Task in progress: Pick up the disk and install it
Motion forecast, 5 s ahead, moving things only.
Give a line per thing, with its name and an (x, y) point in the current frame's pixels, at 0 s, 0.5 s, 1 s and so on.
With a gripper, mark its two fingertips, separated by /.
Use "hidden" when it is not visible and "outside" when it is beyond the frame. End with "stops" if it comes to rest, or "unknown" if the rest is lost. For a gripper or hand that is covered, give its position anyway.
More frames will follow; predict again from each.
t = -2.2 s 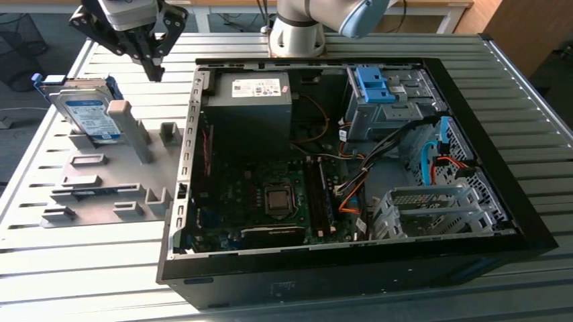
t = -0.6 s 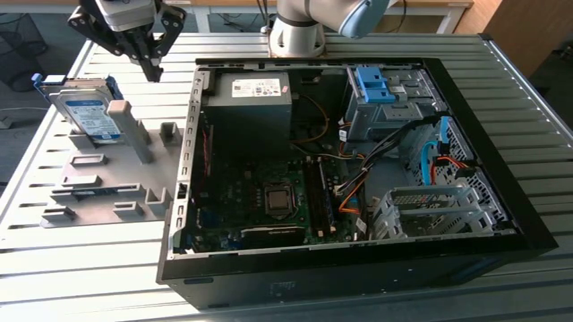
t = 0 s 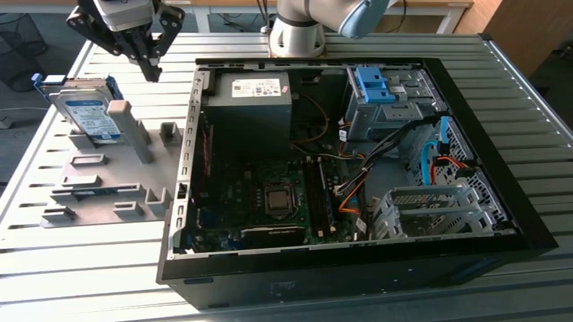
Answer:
black robot gripper: (149, 80)/(155, 80) (149, 79)/(154, 79) (146, 78)/(152, 78) (142, 77)/(148, 77) (140, 77)/(146, 77) (139, 77)/(144, 77) (137, 77)/(142, 77) (135, 77)/(140, 77) (132, 77)/(138, 77) (130, 77)/(135, 77) (125, 77)/(131, 77)

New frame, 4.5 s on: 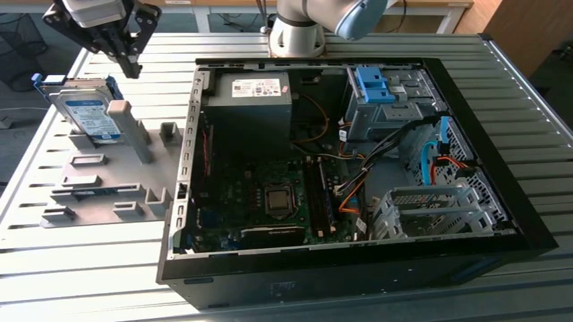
black robot gripper: (130, 77)/(135, 77) (125, 77)/(131, 77) (121, 77)/(126, 77) (120, 77)/(125, 77) (119, 77)/(124, 77) (117, 76)/(123, 76) (116, 73)/(121, 73) (110, 70)/(116, 70) (107, 70)/(112, 70) (104, 70)/(109, 70) (101, 70)/(106, 70)

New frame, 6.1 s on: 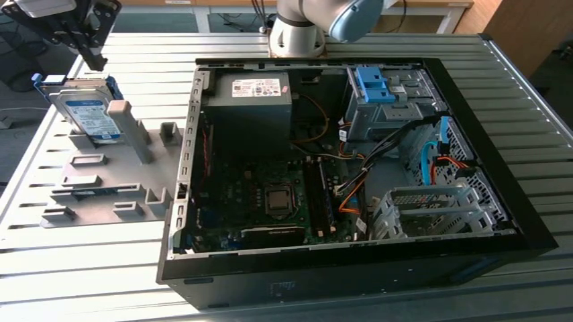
black robot gripper: (94, 70)/(99, 70) (85, 70)/(90, 70) (74, 70)/(80, 70) (62, 69)/(67, 69) (53, 68)/(58, 68) (47, 68)/(52, 68) (40, 67)/(46, 67) (34, 67)/(40, 67) stops

